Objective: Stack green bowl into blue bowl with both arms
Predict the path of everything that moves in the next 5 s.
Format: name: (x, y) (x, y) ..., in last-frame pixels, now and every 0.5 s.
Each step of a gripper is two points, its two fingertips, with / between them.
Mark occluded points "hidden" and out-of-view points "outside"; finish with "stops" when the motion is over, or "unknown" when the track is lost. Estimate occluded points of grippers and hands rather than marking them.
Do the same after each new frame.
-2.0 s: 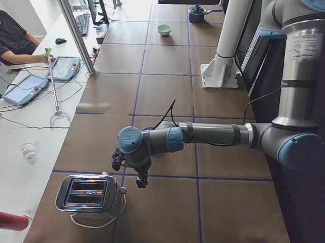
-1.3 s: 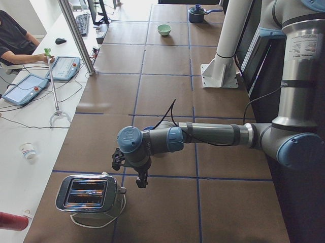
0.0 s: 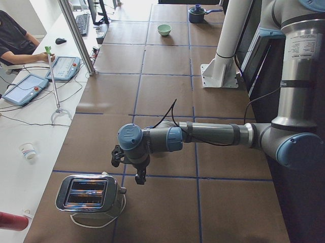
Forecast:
blue bowl: (152, 137) (152, 137) (152, 137) (152, 137) (152, 137) (152, 137) (150, 114) (148, 91) (149, 78) (153, 74) (157, 71)
robot's left gripper: (145, 179)/(148, 161) (148, 163)/(149, 147) (155, 155)/(154, 141) (155, 154)/(155, 140) (154, 155)/(154, 142) (154, 149)/(154, 144) (155, 138)/(155, 138) (149, 105)/(149, 104) (154, 78)/(154, 78) (159, 75)/(159, 74) (160, 78)/(159, 74)

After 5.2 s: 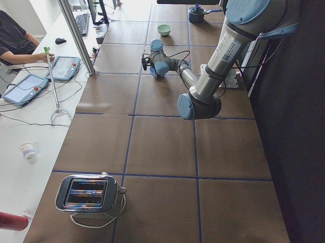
green bowl: (164, 30) (164, 30) (164, 30) (164, 30) (161, 30) (156, 31) (151, 32) (151, 38) (153, 49) (155, 57) (157, 60)
robot's left gripper: (158, 78)/(157, 72) (151, 74)/(148, 63) (150, 73)/(147, 62) (151, 74)/(148, 63) (152, 75)/(149, 64) (152, 78)/(149, 66) (150, 93)/(148, 82) (143, 114)/(145, 102) (137, 130)/(140, 117) (131, 142)/(135, 128) (131, 143)/(135, 129)
robot's right gripper: (158, 5)/(159, 2) (159, 10)/(160, 8) (164, 22)/(165, 20) (166, 28)/(166, 25) (166, 29)/(166, 28) (164, 27)/(164, 27) (153, 28)/(154, 28) (150, 37)/(150, 37) (154, 51)/(154, 51) (159, 58)/(159, 58) (160, 59)/(160, 59)

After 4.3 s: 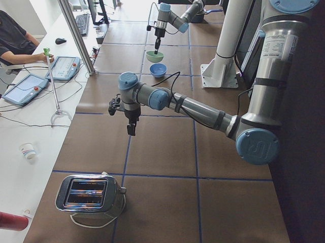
green bowl: (154, 56) (156, 59) (158, 62) (158, 66) stops
robot's left gripper: (132, 140)/(136, 126) (131, 143)/(135, 129) (131, 143)/(135, 129) (131, 144)/(134, 129) (131, 144)/(135, 130) (134, 148)/(136, 133) (132, 157)/(134, 141) (138, 170)/(142, 153) (146, 174)/(149, 156) (148, 175)/(150, 157) (149, 177)/(152, 159)
robot's right gripper: (158, 56)/(158, 56) (160, 59)/(160, 59) (160, 60)/(160, 59) (158, 60)/(158, 60) (157, 59)/(158, 57) (150, 47)/(152, 45) (146, 31)/(146, 28) (147, 18)/(145, 14) (154, 9)/(152, 6) (160, 9)/(159, 5) (164, 7)/(164, 3)

